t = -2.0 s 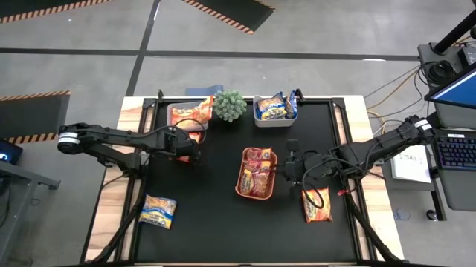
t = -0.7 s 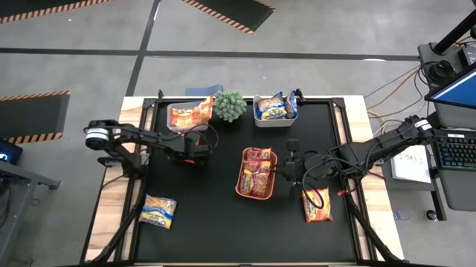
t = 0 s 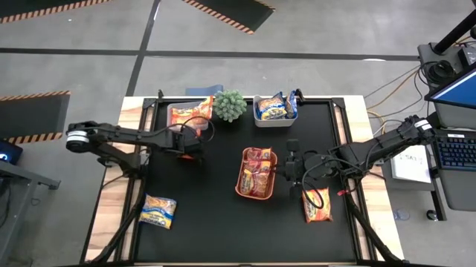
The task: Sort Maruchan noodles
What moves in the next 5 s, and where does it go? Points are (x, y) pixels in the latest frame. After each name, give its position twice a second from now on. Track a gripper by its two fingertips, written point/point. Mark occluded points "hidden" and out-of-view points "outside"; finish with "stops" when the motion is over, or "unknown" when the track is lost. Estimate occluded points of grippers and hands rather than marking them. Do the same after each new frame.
orange noodle packet: (189, 145) (187, 128) (185, 112) (184, 107) (184, 109) stops
left gripper: (189, 151)/(189, 145) (187, 136)/(187, 129) (185, 120)/(185, 114) (184, 115)/(183, 108) (185, 118)/(182, 110) (186, 121)/(181, 112) (186, 123)/(179, 112) (186, 125)/(177, 112) (186, 127)/(176, 112) (185, 125)/(175, 110) (192, 152)/(187, 132)
right gripper: (271, 171)/(271, 166) (271, 171)/(271, 166) (271, 171)/(271, 166) (271, 171)/(271, 166) (271, 171)/(271, 166) (271, 171)/(271, 166) (271, 171)/(271, 166) (271, 171)/(271, 166) (271, 171)/(271, 166) (271, 171)/(271, 166) (290, 180)/(287, 175)

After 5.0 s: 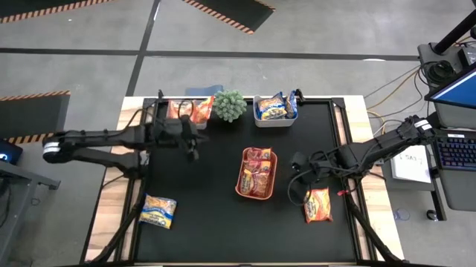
blue and yellow noodle packet: (158, 211) (158, 211) (158, 211) (158, 211) (158, 211) (172, 196) (192, 176) stops
left gripper: (192, 152)/(187, 132) (182, 180)/(184, 159) (170, 206)/(178, 185) (156, 222)/(168, 201) (157, 219)/(166, 203) (172, 200)/(175, 192) (194, 177)/(195, 165) (198, 174)/(197, 156) (193, 176)/(194, 160) (189, 177)/(191, 164) (185, 178)/(189, 168)
right gripper: (290, 180)/(287, 175) (279, 174)/(278, 170) (270, 170)/(270, 165) stops

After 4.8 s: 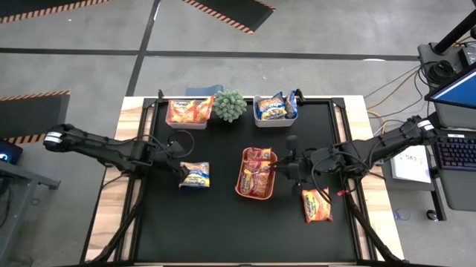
blue and yellow noodle packet: (194, 175) (193, 174) (194, 174) (195, 174) (198, 170) (202, 164) (204, 161) (206, 158) (207, 158) (207, 161) (208, 164)
left gripper: (186, 178)/(190, 166) (185, 177)/(187, 170) (185, 176)/(188, 171) (186, 175)/(189, 171) (190, 171)/(191, 166) (194, 164)/(194, 159) (197, 158)/(197, 155) (201, 155)/(201, 152) (203, 155)/(203, 153) (206, 157)/(205, 155) (205, 161)/(205, 159)
right gripper: (269, 169)/(269, 164) (268, 165)/(267, 160) (267, 164)/(267, 159) (267, 164)/(266, 159) (267, 164)/(266, 159) (265, 163)/(264, 158) (255, 160)/(251, 155) (241, 154)/(235, 147) (227, 153)/(219, 147) (218, 156)/(209, 150) (222, 157)/(211, 152)

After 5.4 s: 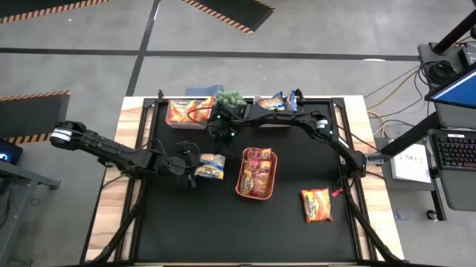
left gripper: (204, 165)/(203, 162) (197, 170)/(198, 167) (196, 171)/(196, 168) (196, 173)/(196, 170) (196, 174)/(196, 171) (196, 175)/(196, 172) (196, 176)/(196, 173) (197, 176)/(196, 173) (197, 177)/(196, 174) (198, 177)/(196, 173) (196, 176)/(192, 169)
right gripper: (227, 157)/(215, 154) (234, 160)/(219, 156) (235, 162)/(222, 157) (231, 166)/(218, 159) (227, 168)/(213, 160) (225, 169)/(211, 160) (224, 170)/(210, 161) (222, 170)/(209, 162) (220, 170)/(207, 162) (217, 169)/(207, 163) (214, 167)/(208, 162)

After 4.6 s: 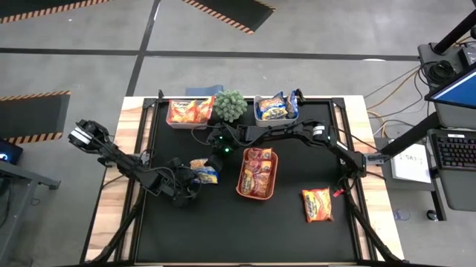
blue and yellow noodle packet: (204, 171) (203, 171) (204, 167) (212, 157) (236, 133) (262, 123) (276, 141) (277, 147) (277, 149) (278, 149) (288, 149)
left gripper: (198, 177)/(196, 173) (196, 176)/(191, 169) (193, 169)/(189, 164) (191, 162)/(189, 160) (191, 159)/(190, 158) (192, 158)/(190, 156) stops
right gripper: (216, 168)/(207, 163) (214, 166)/(208, 162) (212, 163)/(208, 159) (218, 152)/(214, 149) (240, 132)/(235, 128) (262, 118)/(255, 113) (271, 123)/(262, 116) (279, 141)/(269, 133) (280, 148)/(271, 141) (280, 152)/(272, 146) (287, 156)/(278, 149)

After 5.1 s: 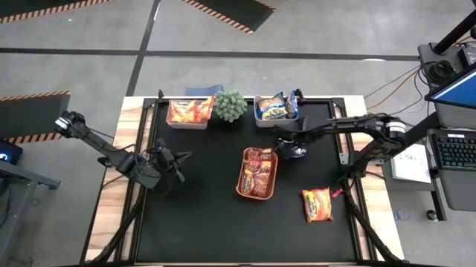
blue and yellow noodle packet: (293, 148) (295, 148) (297, 149) (290, 144) (282, 138) (272, 137) (251, 152) (239, 161) (239, 163) stops
left gripper: (192, 154)/(190, 153) (193, 154)/(191, 153) (193, 154)/(191, 153) (193, 154)/(192, 153) (194, 154)/(193, 152) (197, 156)/(195, 153) (209, 167)/(206, 156) (220, 174)/(218, 158) (229, 175)/(228, 158) (231, 173)/(230, 162) (227, 168)/(226, 164)
right gripper: (290, 156)/(281, 149) (290, 158)/(281, 151) (291, 156)/(285, 151) (288, 149)/(283, 144) (285, 142)/(281, 138) (279, 139)/(276, 135) (260, 150)/(257, 147) (249, 158)/(246, 154) (248, 160)/(245, 156) (249, 162)/(245, 158) (253, 159)/(245, 153)

